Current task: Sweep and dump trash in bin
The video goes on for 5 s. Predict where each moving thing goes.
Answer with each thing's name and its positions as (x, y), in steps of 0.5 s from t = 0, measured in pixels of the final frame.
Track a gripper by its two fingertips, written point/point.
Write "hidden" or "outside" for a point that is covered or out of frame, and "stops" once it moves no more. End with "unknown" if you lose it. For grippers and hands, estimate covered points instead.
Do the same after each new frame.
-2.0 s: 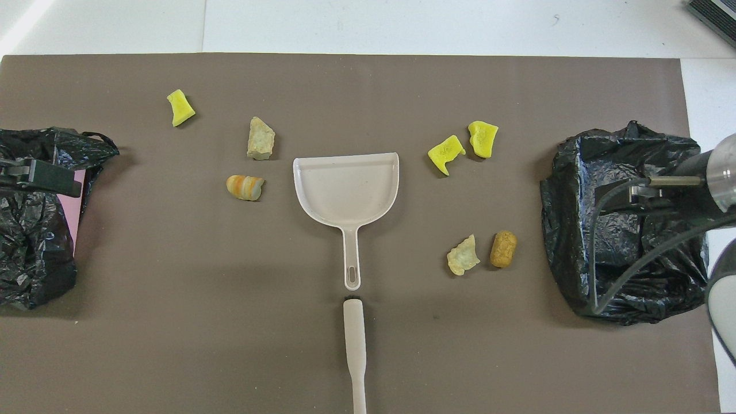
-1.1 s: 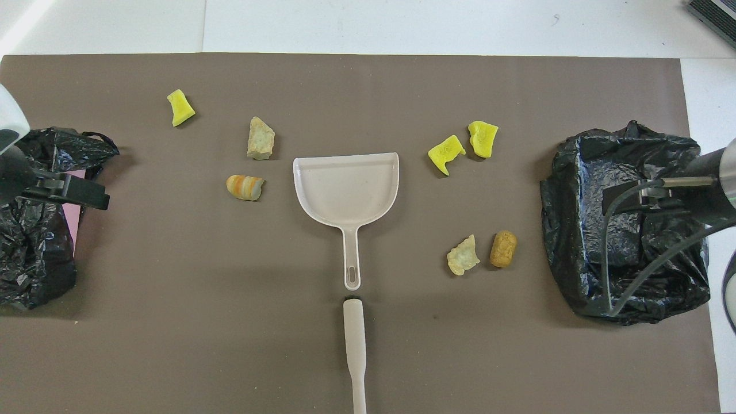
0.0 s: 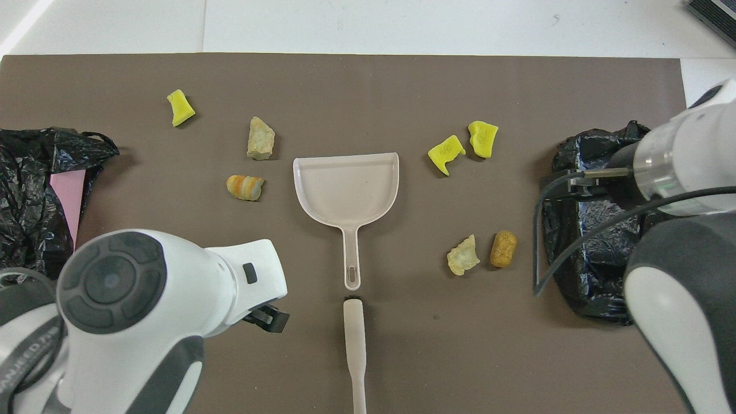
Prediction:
beige dustpan: (347, 201) (347, 201) (347, 201) (347, 201) (347, 201) (348, 201) (352, 191) (372, 155) (376, 154) (375, 155) (361, 164)
beige hand brush: (357, 361) (357, 361) (357, 361) (357, 361) (356, 361) (349, 364) (307, 370) (249, 334) (213, 267) (174, 200) (141, 150)
robot's left gripper: (270, 311)/(220, 287) (335, 352)/(289, 332) (370, 379)/(325, 373) (375, 389)/(331, 384) (368, 392)/(339, 388) (356, 390)/(344, 389) (318, 400)/(306, 402) (264, 356)/(251, 360) (236, 299)/(223, 301) (178, 224)/(165, 224) (141, 174)/(128, 172)
robot's right gripper: (607, 194)/(545, 194) (479, 190)/(426, 189) (395, 203)/(347, 203) (369, 219)/(325, 221) (375, 242)/(333, 245) (367, 249)/(342, 250) (370, 236)/(356, 238) (411, 190)/(399, 198) (433, 173)/(427, 186) (432, 159)/(428, 173) (410, 166)/(407, 180)

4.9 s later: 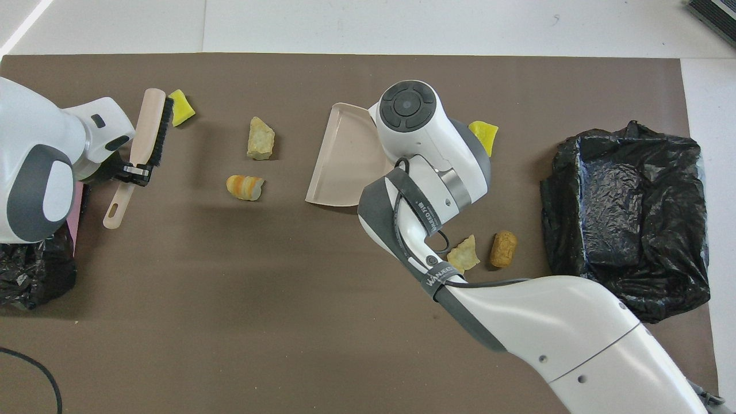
beige dustpan: (362, 162) (356, 172) (353, 178) (353, 178) (355, 180) (358, 184) (358, 186) stops
beige hand brush: (141, 152) (139, 137) (138, 135) (176, 159) (235, 185) (288, 202) (310, 205) (281, 210) (244, 225) (291, 233) (298, 227)
yellow sponge piece: (181, 108) (181, 108) (179, 110) (206, 127) (264, 147) (321, 163) (357, 181) (357, 181) (359, 185) stops
pale bread chunk: (261, 139) (261, 139) (261, 139) (261, 139) (279, 138) (316, 140) (319, 151) (325, 154) (329, 159) stops
orange striped croissant piece: (245, 187) (245, 187) (245, 187) (245, 187) (263, 193) (301, 205) hidden (295, 209) (301, 210) (328, 212) (346, 212)
robot's left gripper: (143, 179)/(130, 177) (140, 155)/(128, 152) (138, 160)/(127, 157) (177, 183)/(166, 180) (241, 210)/(230, 207) (300, 230)/(290, 228) (314, 228)/(304, 227) (284, 235)/(273, 235) (247, 245)/(237, 247) (308, 258)/(297, 258) (320, 247)/(310, 248)
robot's right gripper: (415, 164)/(411, 177) (408, 168)/(407, 181) (408, 172)/(406, 185) (409, 173)/(408, 186) (411, 174)/(410, 187) (415, 176)/(414, 189) (415, 176)/(414, 190) stops

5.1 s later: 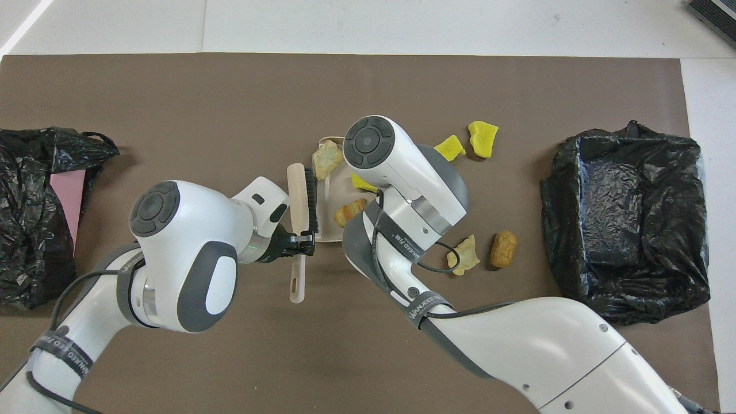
beige dustpan: (360, 191) (369, 180) (441, 167) (551, 167) (648, 183) (688, 199) (689, 215) (710, 230) (722, 232) (723, 199) (626, 154)
beige hand brush: (300, 225) (270, 257) (283, 298) (320, 327) (322, 335) stops
yellow sponge piece: (366, 182) (375, 173) (448, 159) (557, 158) (646, 173) (690, 188) (680, 207) (669, 229) (645, 235) (644, 236) hidden
pale bread chunk: (327, 160) (333, 147) (399, 134) (505, 131) (594, 150) (634, 169) (598, 176) (596, 179) (596, 179) (596, 179) hidden
orange striped croissant piece: (351, 212) (358, 203) (429, 196) (538, 198) (631, 214) (674, 228) (660, 245) (657, 266) (611, 275) (612, 275) hidden
robot's left gripper: (311, 248)/(301, 249) (280, 278)/(268, 279) (290, 316)/(278, 317) (331, 353)/(319, 354) (336, 355)/(324, 358) (340, 356)/(322, 359) (354, 343)/(307, 348) (280, 276)/(229, 282) (198, 231)/(146, 235) (118, 185)/(64, 187) (75, 164)/(16, 167)
robot's right gripper: (418, 180)/(418, 194) (427, 170)/(426, 185) (509, 156)/(509, 172) (626, 152)/(627, 169) (732, 168)/(734, 185) outside outside outside outside outside (729, 169)/(717, 189)

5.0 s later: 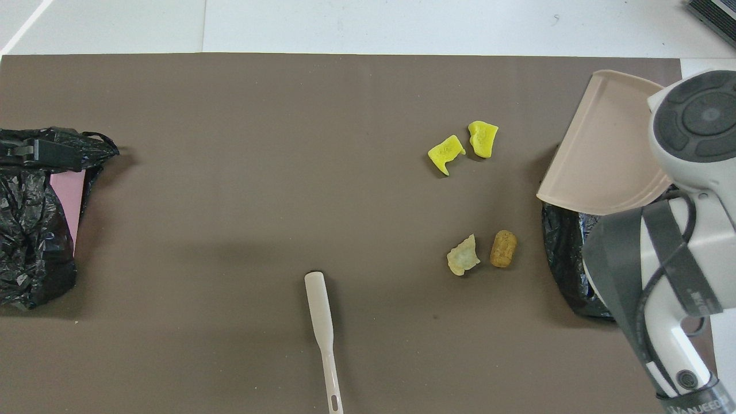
beige dustpan: (627, 154) (531, 127) (442, 121) (379, 128) (340, 146) (329, 155) stops
robot's left gripper: (75, 164)/(16, 167) (71, 185)/(9, 192) (75, 190)/(12, 196) (79, 191)/(17, 195) (89, 193)/(27, 194) (90, 193)/(26, 193) (90, 193)/(27, 192) (113, 184)/(54, 183) (194, 166)/(146, 161) (271, 174)/(225, 171) (337, 195)/(294, 196)
robot's right gripper: (729, 169)/(717, 189) (588, 158)/(573, 172) (469, 178)/(453, 185) (389, 184)/(374, 185) (344, 196)/(330, 196) (333, 203)/(319, 202) (334, 206)/(317, 205) (338, 211)/(299, 211) (347, 299)/(298, 306) (356, 359)/(311, 369) (357, 369)/(317, 379)

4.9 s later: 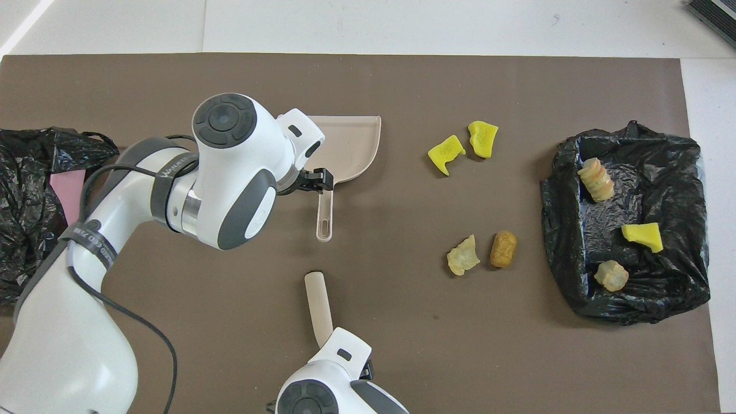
beige dustpan: (328, 161) (328, 161) (323, 157) (307, 148) (292, 163) (300, 205) (328, 240) (342, 247) stops
beige hand brush: (323, 336) (323, 336) (327, 336) (359, 332) (446, 306) (516, 283) (530, 283) (502, 281) (446, 287) (393, 291) (384, 276)
pale yellow pastry scrap: (463, 256) (463, 256) (463, 256) (463, 256) (463, 256) (463, 256) (463, 256) (455, 258) (409, 265) (353, 272) (343, 270)
brown nugget: (503, 248) (503, 248) (503, 248) (503, 248) (503, 248) (503, 248) (503, 248) (489, 250) (433, 257) (379, 262) hidden
robot's left gripper: (320, 187)/(276, 188) (349, 207)/(308, 207) (336, 212)/(321, 212) (289, 198)/(274, 194) (230, 201)/(220, 190) (227, 232)/(224, 217) (261, 253)/(259, 239) (278, 264)/(276, 249) stops
robot's right gripper: (357, 368)/(315, 379) (349, 375)/(319, 383) (340, 379)/(328, 382) (358, 383)/(345, 384) (447, 358)/(434, 355) (520, 330)/(506, 326) (537, 330)/(524, 326) (512, 321)/(499, 318) (447, 333)/(435, 331) (399, 346)/(386, 345) (407, 319)/(395, 319)

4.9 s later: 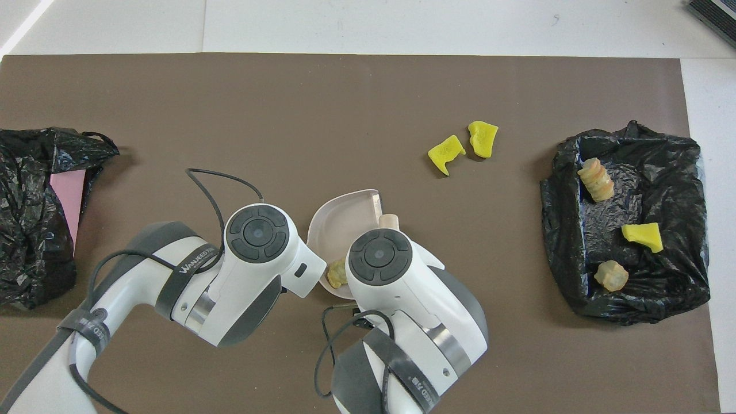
beige dustpan: (340, 247) (340, 247) (340, 246) (340, 245) (340, 245) (342, 243) (343, 240) (342, 239) (331, 233) (276, 211) (209, 190)
beige hand brush: (384, 276) hidden hidden (523, 136) (500, 151) hidden hidden (389, 224) hidden hidden hidden
yellow sponge piece: (446, 153) hidden (446, 153) (446, 153) (442, 156) (379, 191) (332, 232) (329, 235) (319, 228) (268, 208) (199, 184)
yellow sponge piece: (483, 138) (483, 138) (483, 138) (483, 138) (469, 147) (413, 184) (367, 217) hidden (349, 210) (298, 191) (233, 170)
pale yellow pastry scrap: (343, 270) (344, 270) (344, 269) (344, 267) (344, 266) (345, 264) (346, 261) (346, 261) (333, 255) (279, 235) (208, 216)
brown nugget: hidden (370, 258) (370, 257) (369, 254) (369, 252) (370, 249) (369, 246) hidden (357, 240) (305, 222) (238, 204)
robot's left gripper: (278, 266)/(276, 251) (278, 266)/(276, 252) (278, 266)/(275, 252) (278, 266)/(275, 252) (279, 266)/(275, 252) (280, 267)/(276, 253) (282, 268)/(278, 254) (283, 269)/(277, 255) (270, 262)/(265, 249) (211, 235)/(208, 221) (132, 198)/(131, 183)
robot's right gripper: (402, 327)/(389, 328) (463, 249)/(451, 250) (527, 190)/(514, 193) (545, 170)/(533, 174) (521, 184)/(510, 188) (464, 215)/(453, 219) (422, 260)/(412, 266) (404, 265)/(393, 269) (411, 248)/(399, 250) (391, 308)/(377, 309) (372, 405)/(358, 406)

